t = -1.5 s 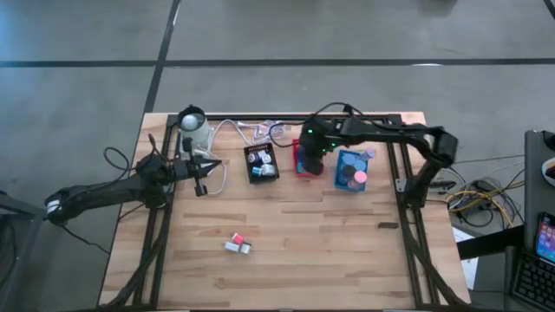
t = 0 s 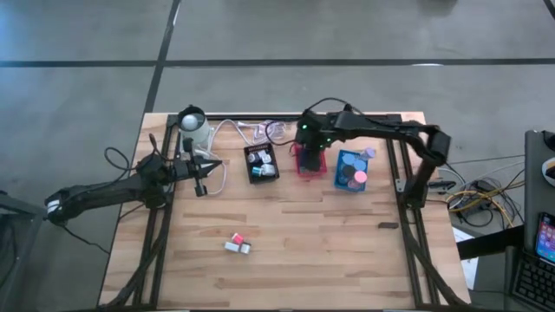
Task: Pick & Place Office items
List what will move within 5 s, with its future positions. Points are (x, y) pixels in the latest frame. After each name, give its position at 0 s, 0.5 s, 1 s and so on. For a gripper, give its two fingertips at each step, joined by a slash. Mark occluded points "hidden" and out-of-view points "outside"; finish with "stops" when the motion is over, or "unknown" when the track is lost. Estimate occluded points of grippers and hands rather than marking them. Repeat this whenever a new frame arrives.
robot's left gripper: (222, 161)/(222, 162) (222, 156)/(222, 157) (222, 157)/(223, 158) (222, 155)/(222, 156) (222, 156)/(222, 156) (223, 157)/(223, 158) (223, 160)/(224, 160) (223, 160)/(224, 160) (223, 166)/(223, 166) (232, 181)/(232, 182) (244, 202)/(243, 209)
robot's right gripper: (305, 155)/(306, 147) (323, 141)/(323, 137) (366, 158)/(366, 158) (363, 159)/(363, 159) (356, 178)/(356, 178) (357, 181)/(357, 181) (356, 189)/(356, 189) stops

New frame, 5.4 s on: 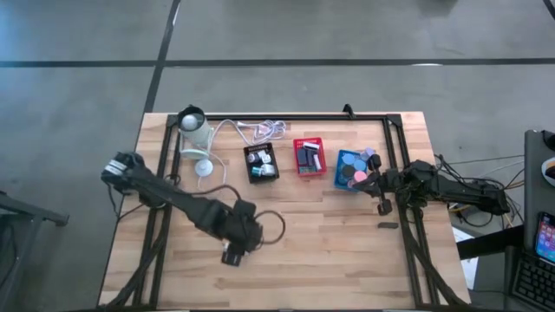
white pencil sharpener: hidden hidden hidden hidden hidden hidden (247, 248) (240, 217) (232, 194) (223, 181) (220, 171)
robot's left gripper: (253, 230)/(248, 245) (251, 237)/(244, 255) (252, 240)/(245, 257) (254, 242)/(247, 258) (253, 245)/(247, 259) (252, 249)/(248, 257) (254, 239)/(249, 248) (244, 208)/(240, 218) (228, 187)/(228, 197) (221, 173)/(222, 182) (221, 174)/(222, 183)

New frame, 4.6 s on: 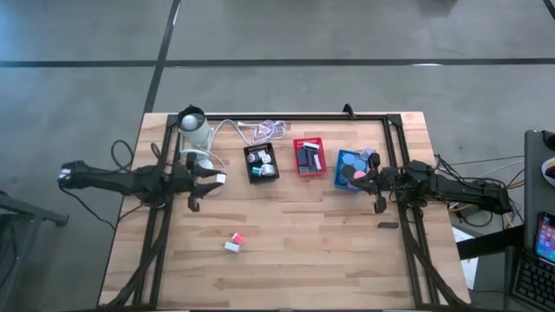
white pencil sharpener: (221, 179) (219, 170) (217, 161) (225, 154) (249, 157) (259, 160) stops
robot's left gripper: (221, 174)/(222, 183) (221, 174)/(221, 183) (220, 170)/(221, 179) (223, 144)/(228, 153) (254, 146)/(257, 154) (260, 154)/(263, 161) (260, 154)/(264, 164) (257, 147)/(261, 164) (231, 158)/(231, 165) (226, 155)/(226, 156) (218, 151)/(218, 151)

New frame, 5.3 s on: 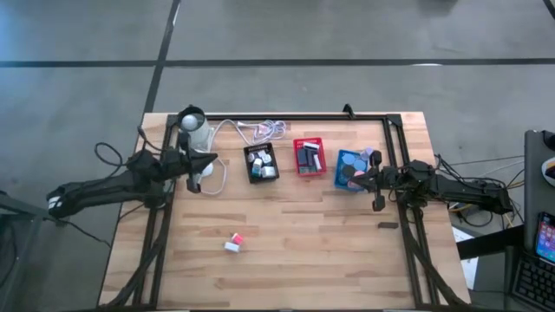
robot's right gripper: (350, 179)/(350, 179) (350, 176)/(350, 176) (351, 174)/(351, 174) (352, 176)/(352, 176) (354, 176)/(354, 176) (357, 172)/(357, 172) (366, 200)/(366, 200) (383, 226)/(384, 221) (388, 234)/(389, 221) stops

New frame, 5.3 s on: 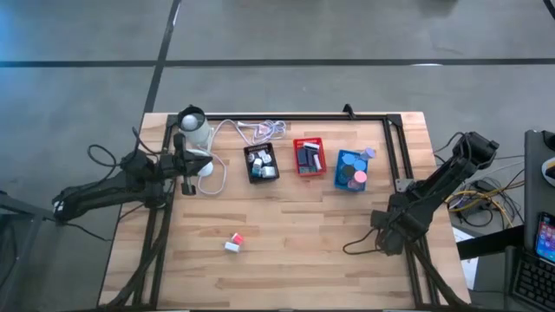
black eraser: hidden hidden hidden (356, 202) (357, 199) (357, 196) (359, 193) (356, 177) (333, 159) hidden hidden
robot's right gripper: (388, 231)/(389, 220) (389, 228)/(390, 222) (375, 229)/(375, 227) (355, 211)/(355, 209) (361, 200)/(361, 197) (362, 195)/(362, 193) (363, 195)/(362, 193) (364, 180)/(364, 177) (344, 160)/(345, 158) (314, 159)/(315, 157) (313, 164)/(313, 162)

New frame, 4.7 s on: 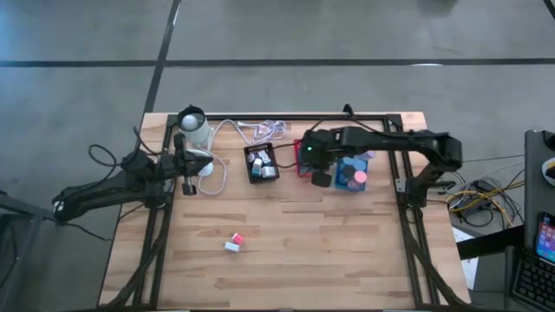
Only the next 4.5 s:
robot's right gripper: (313, 163)/(314, 161) (313, 165)/(313, 164) (313, 167)/(313, 166) (313, 168)/(313, 166) (314, 171)/(314, 166) (297, 166)/(297, 161) (315, 161)/(315, 161) (350, 167)/(350, 167) (349, 175)/(349, 175) (358, 179)/(358, 179)

